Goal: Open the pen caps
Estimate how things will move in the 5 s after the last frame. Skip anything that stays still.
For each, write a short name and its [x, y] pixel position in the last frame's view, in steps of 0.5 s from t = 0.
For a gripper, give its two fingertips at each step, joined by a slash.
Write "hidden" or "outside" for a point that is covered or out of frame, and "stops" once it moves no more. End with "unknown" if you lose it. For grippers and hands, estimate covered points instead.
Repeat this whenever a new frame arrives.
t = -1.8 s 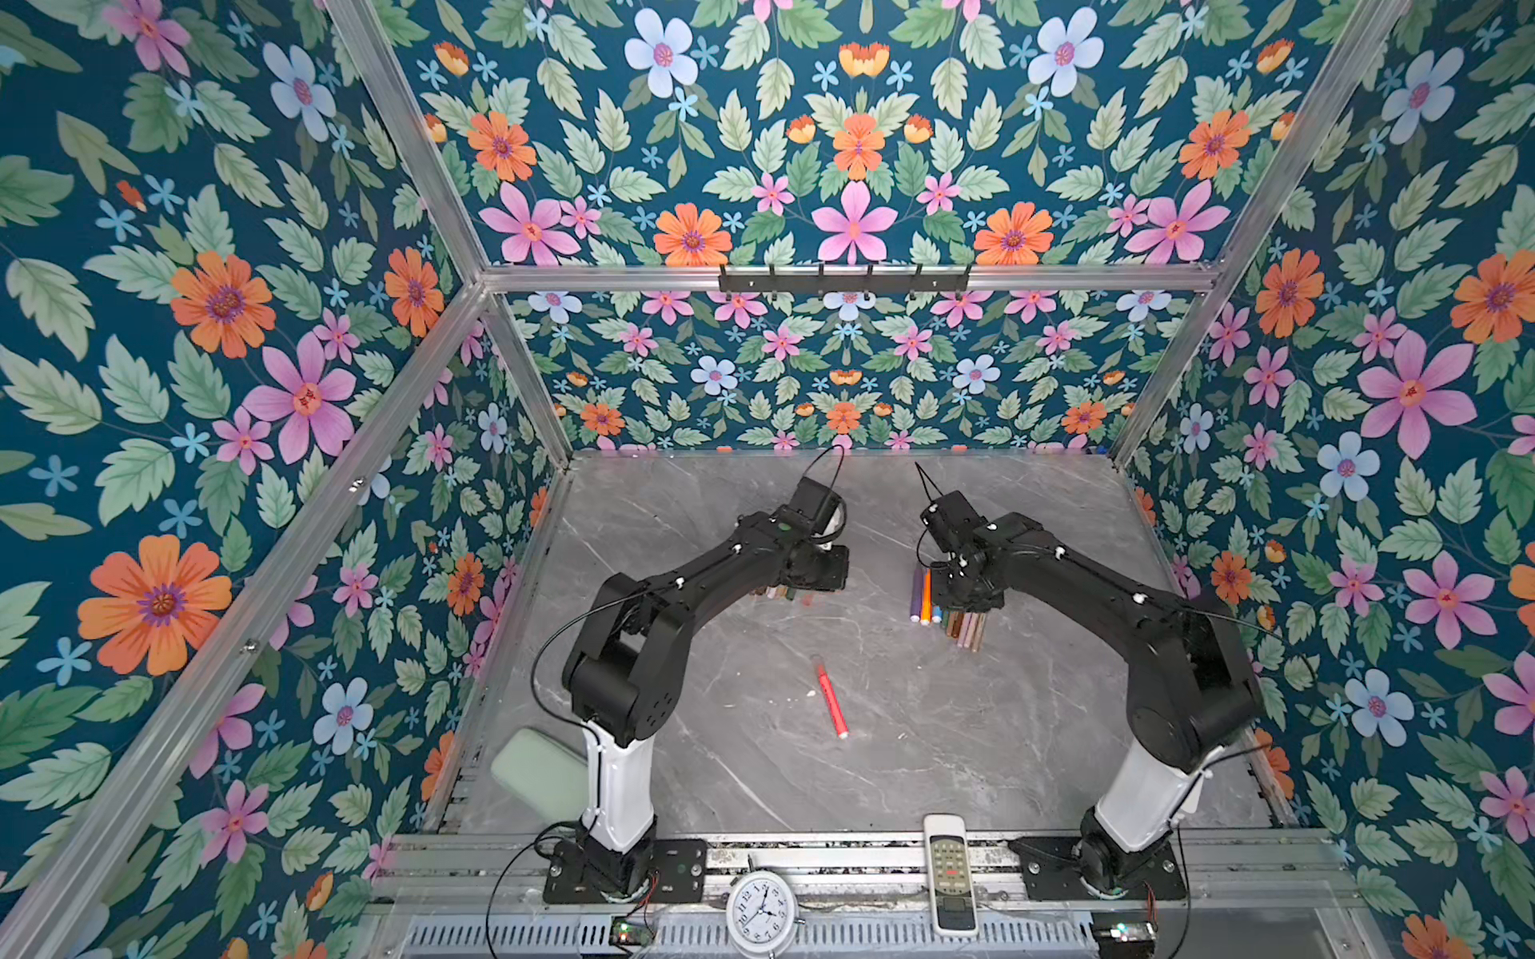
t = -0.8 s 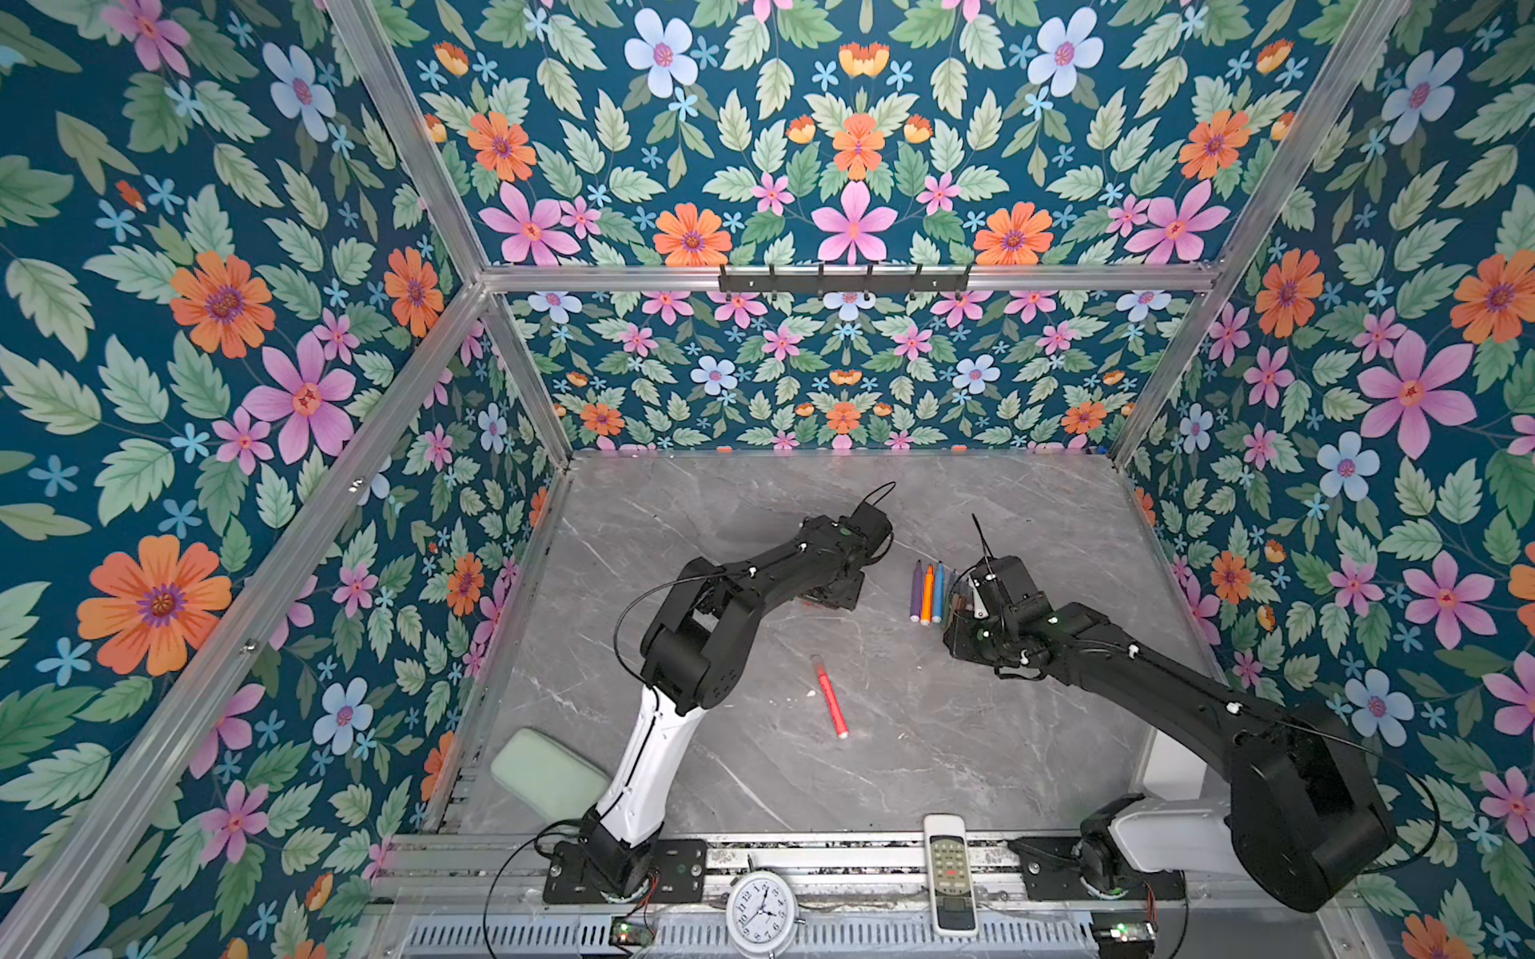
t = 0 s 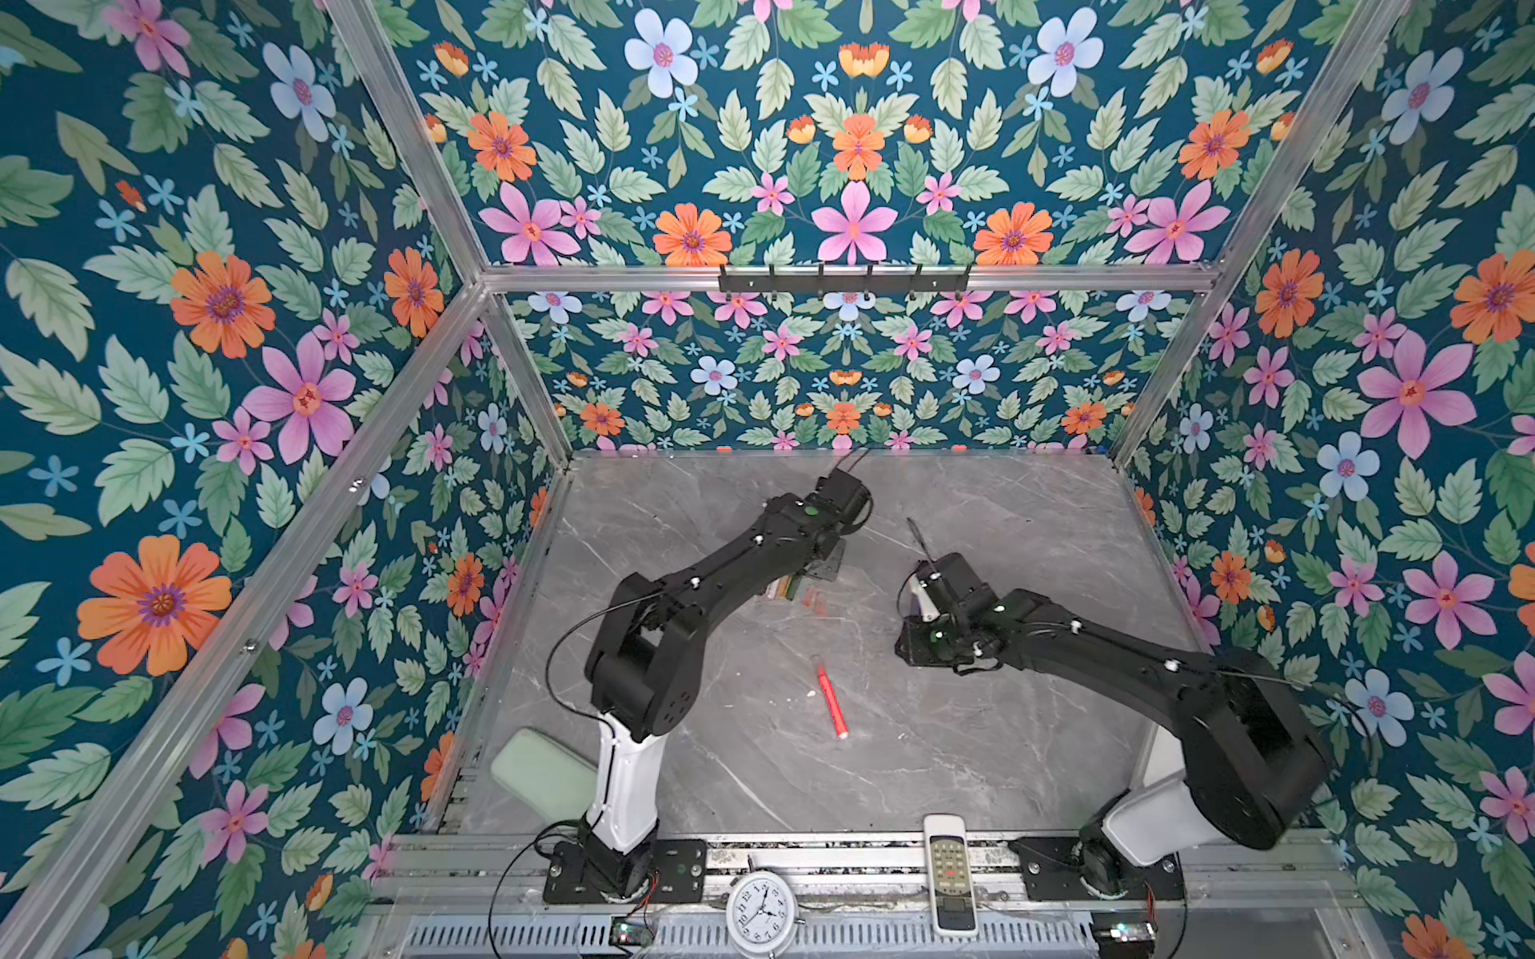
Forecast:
red pen: [832, 702] [832, 702] [835, 697] [847, 671] [855, 655] [857, 654] [861, 653] [865, 655] [872, 648] [881, 626] [890, 604]
translucent red pen cap: [818, 669] hidden hidden hidden [848, 621] [850, 620] [851, 619] hidden hidden hidden hidden
robot's left gripper: [797, 558]/[808, 561] [727, 558]/[738, 556] [727, 560]/[739, 559] [782, 600]/[802, 595] [844, 601]/[859, 593] [840, 597]/[857, 590] [852, 610]/[861, 605] [865, 607]/[868, 605] [867, 604]/[871, 602] [807, 533]/[812, 531] [788, 572]/[792, 570]
robot's right gripper: [898, 649]/[914, 650] [826, 688]/[843, 682] [839, 722]/[853, 717] [856, 687]/[859, 687] [857, 674]/[860, 674] [861, 673]/[865, 673] [862, 671]/[865, 671] [858, 659]/[876, 660] [857, 643]/[858, 643] [873, 681]/[878, 682] [883, 593]/[888, 594]

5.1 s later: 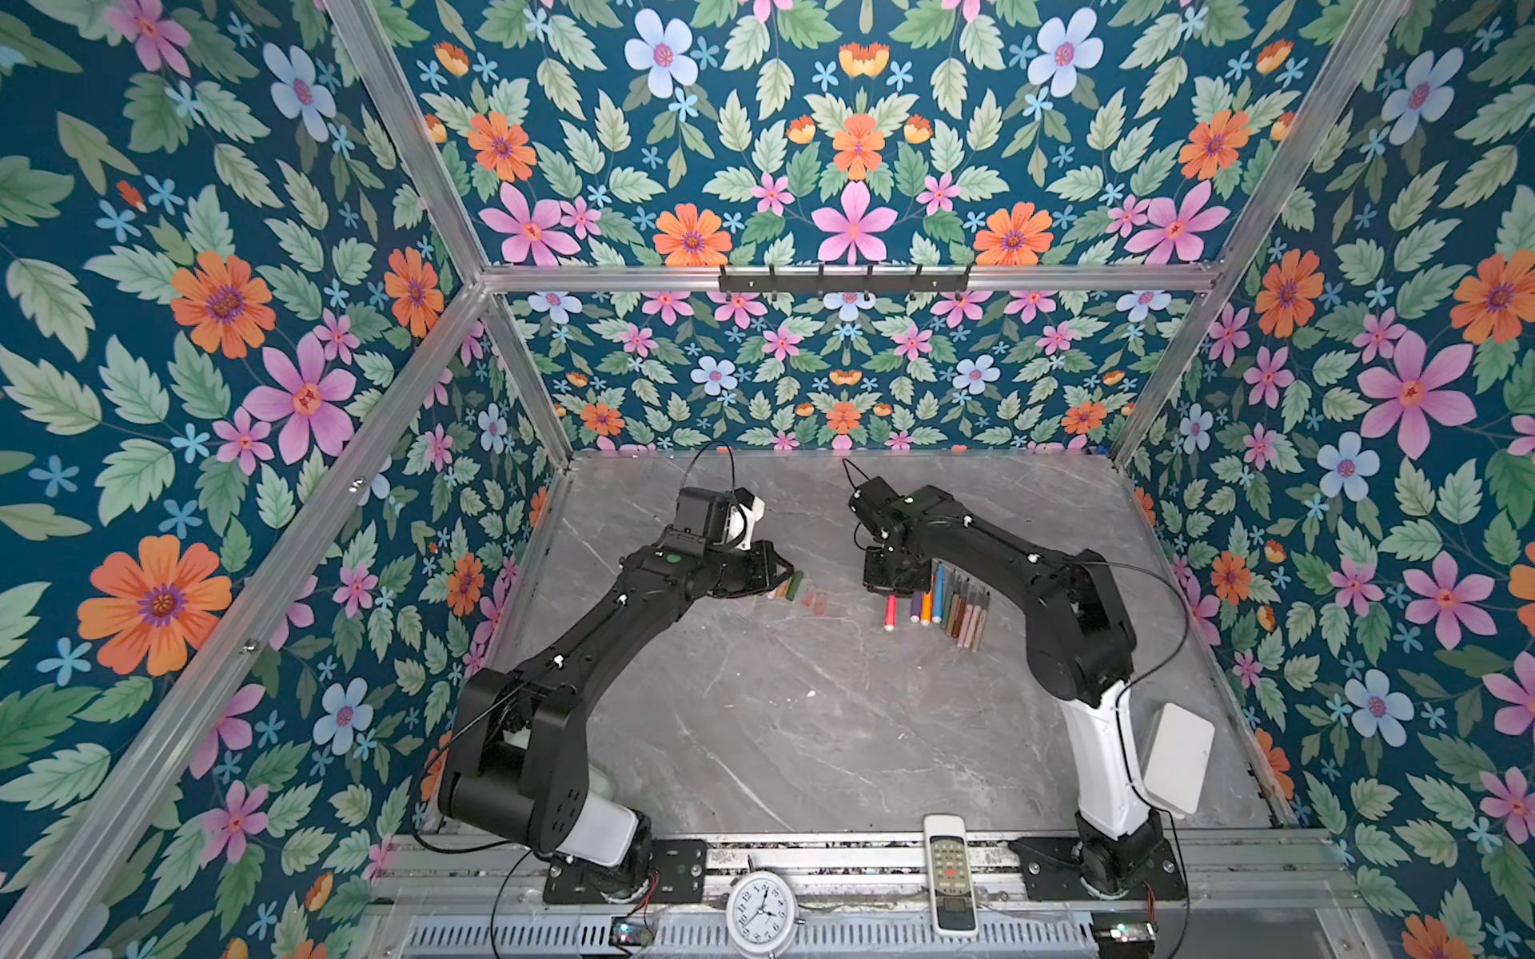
robot's left gripper: [788, 572]/[792, 571] [785, 579]/[790, 578] [785, 583]/[789, 582] [787, 588]/[792, 587] [842, 598]/[848, 598] [838, 609]/[844, 609] [827, 606]/[833, 607] [825, 605]/[832, 606] [825, 599]/[835, 601] [839, 591]/[839, 591] [843, 605]/[845, 605]
robot's right gripper: [890, 591]/[895, 592] [901, 591]/[907, 591] [905, 584]/[910, 584] [905, 570]/[919, 570] [955, 629]/[968, 630] [946, 669]/[958, 672] stops

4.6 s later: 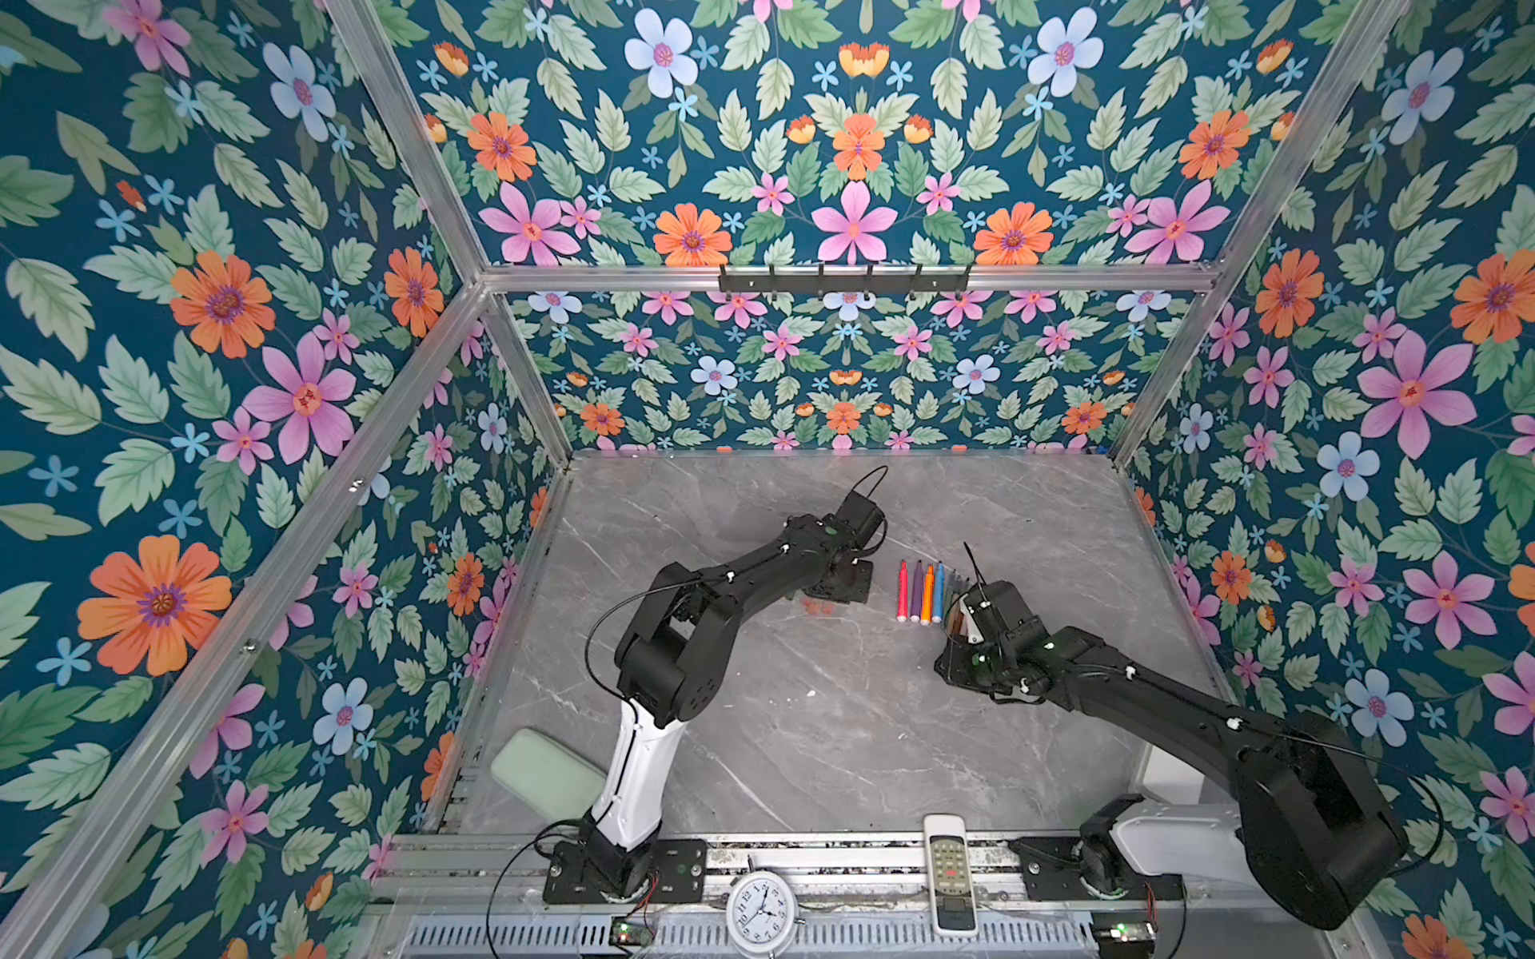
robot's left gripper: [845, 593]/[845, 593] [842, 605]/[844, 605] [834, 603]/[842, 604] [835, 588]/[848, 590] [713, 542]/[754, 536] [591, 608]/[650, 572] [585, 613]/[644, 584] [560, 623]/[615, 590] [581, 593]/[639, 576] stops
robot's right gripper: [936, 667]/[949, 670] [936, 667]/[949, 670] [936, 667]/[949, 670] [939, 665]/[951, 669] [1006, 595]/[1036, 602] [1035, 615]/[1105, 619] [1064, 619]/[1127, 636] [1035, 580]/[1092, 590] stops

